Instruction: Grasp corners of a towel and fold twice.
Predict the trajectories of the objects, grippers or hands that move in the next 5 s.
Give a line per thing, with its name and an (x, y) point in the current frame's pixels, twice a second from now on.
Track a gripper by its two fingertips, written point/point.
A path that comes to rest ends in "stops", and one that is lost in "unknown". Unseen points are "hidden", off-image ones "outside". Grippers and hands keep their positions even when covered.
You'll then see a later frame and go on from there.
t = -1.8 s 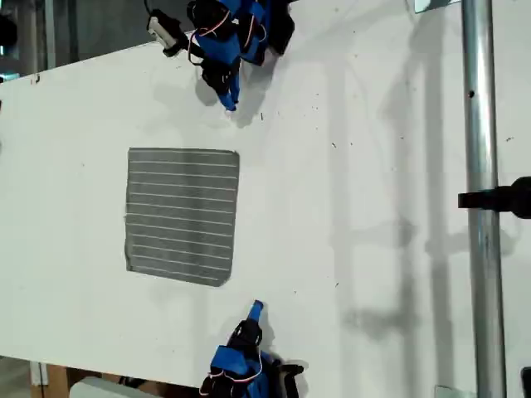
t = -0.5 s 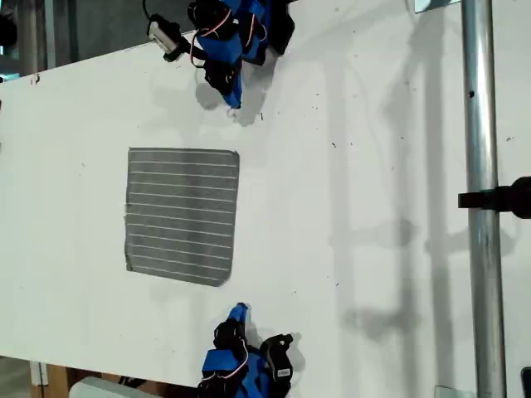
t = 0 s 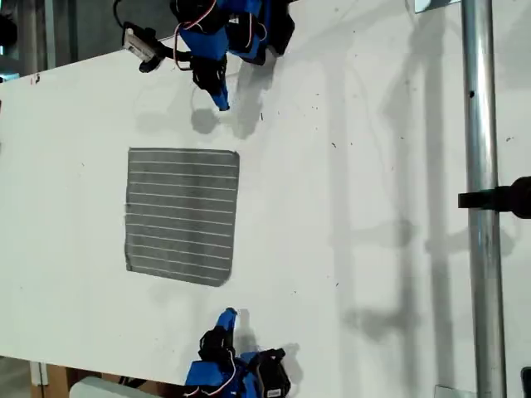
grey striped towel: (181, 215) (181, 215) (181, 215) (181, 215) (180, 214) (180, 213) (180, 213) (179, 212) (184, 210) (213, 209) (236, 209)
robot's left gripper: (230, 306)/(230, 306) (195, 287)/(195, 288) (177, 283)/(176, 286) (180, 284)/(178, 298) (181, 285)/(179, 298) (182, 278)/(180, 290) (212, 269)/(208, 284) (221, 266)/(218, 275) (221, 266)/(220, 267) (256, 269)/(256, 270) (275, 274)/(274, 276)
robot's right gripper: (223, 105)/(223, 105) (190, 136)/(190, 136) (185, 145)/(186, 150) (192, 149)/(202, 168) (218, 150)/(226, 164) (216, 155)/(216, 155) (216, 155)/(217, 155) (217, 155)/(217, 156) (218, 152)/(218, 152) (245, 143)/(245, 143) (258, 140)/(258, 140)

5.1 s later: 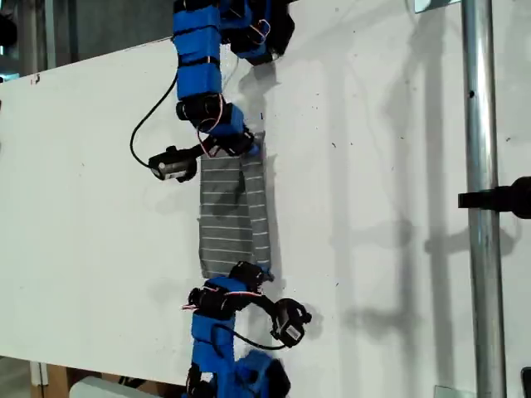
grey striped towel: (234, 209) (211, 210) (206, 211) (210, 211) (211, 211) (210, 211) (211, 211) (212, 211) (212, 211) (212, 211) (212, 218)
robot's left gripper: (266, 272)/(265, 273) (196, 260)/(195, 261) (194, 262)/(194, 263) (222, 262)/(221, 263) (218, 274)/(213, 289) (216, 304)/(214, 319) (244, 306)/(244, 310) (253, 301)/(253, 301) stops
robot's right gripper: (249, 141)/(249, 142) (186, 148)/(186, 148) (188, 149)/(188, 149) (217, 151)/(217, 151) (212, 140)/(217, 152) (207, 100)/(210, 121) (242, 97)/(239, 113) (251, 100)/(248, 112) (242, 101)/(238, 118) (208, 115)/(204, 136) (214, 154)/(208, 174)

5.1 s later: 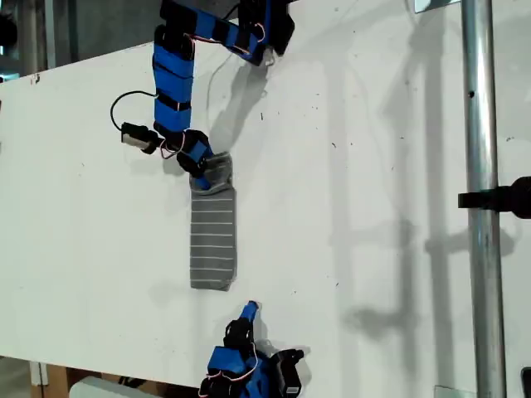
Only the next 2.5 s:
grey striped towel: (212, 222) (225, 174) (236, 158) (236, 168) stops
robot's right gripper: (214, 165)/(209, 183) (220, 130)/(220, 131) (219, 120)/(219, 121) (214, 178)/(211, 197) (206, 130)/(204, 135) (240, 100)/(239, 103)

